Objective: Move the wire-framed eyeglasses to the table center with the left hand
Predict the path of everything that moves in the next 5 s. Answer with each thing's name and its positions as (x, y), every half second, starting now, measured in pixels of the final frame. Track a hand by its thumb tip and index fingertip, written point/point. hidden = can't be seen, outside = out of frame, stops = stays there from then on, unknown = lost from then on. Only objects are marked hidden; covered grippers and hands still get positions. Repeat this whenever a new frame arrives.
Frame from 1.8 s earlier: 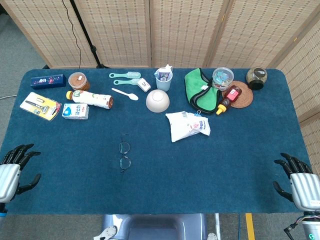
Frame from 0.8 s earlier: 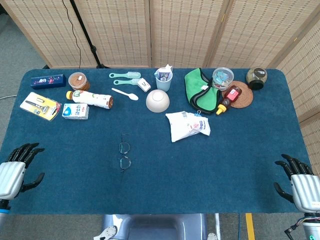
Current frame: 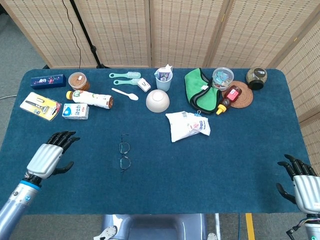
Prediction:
wire-framed eyeglasses: (125, 154) (125, 154) (125, 154) (127, 155) (130, 155) (134, 155) (139, 156) stops
left robot hand: (73, 162)/(79, 139) (91, 156)/(99, 134) (110, 152)/(118, 131) (128, 151)/(138, 131) (144, 151)/(155, 132) (155, 153)/(167, 134) (160, 155)/(171, 134) (163, 151)/(174, 127) (145, 147)/(158, 123) (125, 161)/(144, 139) (125, 160)/(143, 137)
right robot hand: (278, 184)/(278, 163) (280, 184)/(281, 163) (283, 184)/(285, 164) (286, 185)/(289, 164) (290, 186)/(292, 165) (292, 187)/(295, 166) (294, 187)/(297, 166) (293, 186)/(295, 166) (288, 185)/(291, 164) (286, 185)/(287, 164) (288, 185)/(290, 165)

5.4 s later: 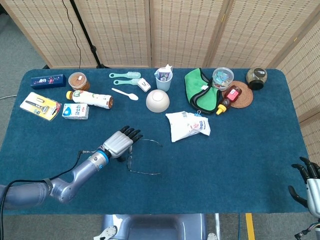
wire-framed eyeglasses: (141, 157) (142, 157) (144, 159) (144, 160) (145, 160) (146, 160) (148, 158) (146, 158) (146, 159) (148, 159) (149, 160)
left robot hand: (125, 158)/(142, 136) (129, 158)/(147, 135) (131, 159)/(145, 140) (130, 159)/(144, 140) (131, 161)/(148, 138) (132, 161)/(147, 141) (134, 158)/(143, 145) (131, 158)/(141, 146) (132, 158)/(142, 146) (135, 159)/(145, 147) (137, 160)/(146, 148)

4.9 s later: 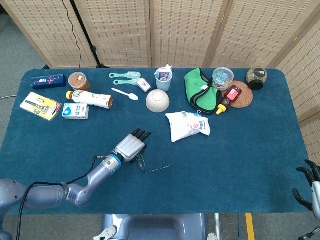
wire-framed eyeglasses: (149, 160) (150, 160) (151, 160) (151, 160) (151, 160) (155, 161) (164, 166) stops
left robot hand: (137, 160)/(146, 148) (137, 159)/(148, 146) (137, 158)/(155, 139) (133, 163)/(153, 149) (133, 159)/(151, 145) (145, 160)/(163, 147) (156, 167)/(175, 155) (162, 172)/(181, 164) (166, 173)/(183, 167) (168, 173)/(184, 167) (169, 173)/(184, 167)
right robot hand: (294, 190)/(297, 169) (293, 189)/(296, 170) (293, 190)/(296, 170) (293, 190)/(295, 170) (293, 190)/(296, 170) (296, 191)/(300, 172) (299, 192)/(303, 173) (302, 194)/(306, 174) (304, 194)/(308, 174) (305, 194)/(310, 174) (307, 195)/(311, 175)

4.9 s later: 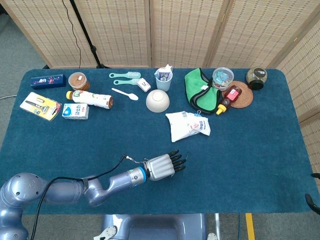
wire-framed eyeglasses: (166, 166) (166, 166) (167, 166) (168, 166) (168, 165) (167, 164) (163, 164) (159, 164) (163, 164) (166, 164) (168, 164)
left robot hand: (170, 173)/(185, 167) (169, 173)/(182, 166) (169, 173)/(183, 164) (171, 173)/(185, 165) (172, 173)/(186, 165) (172, 173)/(183, 167) (170, 173)/(178, 167) (167, 173)/(172, 166) (164, 170)/(177, 162) (165, 167)/(183, 157) (169, 166)/(188, 155)

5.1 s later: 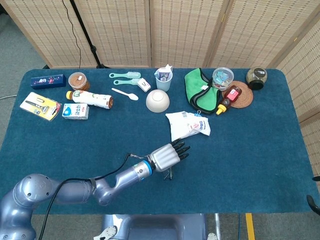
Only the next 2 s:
left robot hand: (170, 166)/(189, 155) (158, 155)/(174, 142) (111, 155)/(123, 130) (65, 160)/(65, 130) (36, 176)/(29, 144)
right robot hand: (308, 196)/(313, 179) (305, 193)/(308, 175) (294, 185)/(297, 168) (281, 178)/(281, 160) (274, 175)/(274, 157)

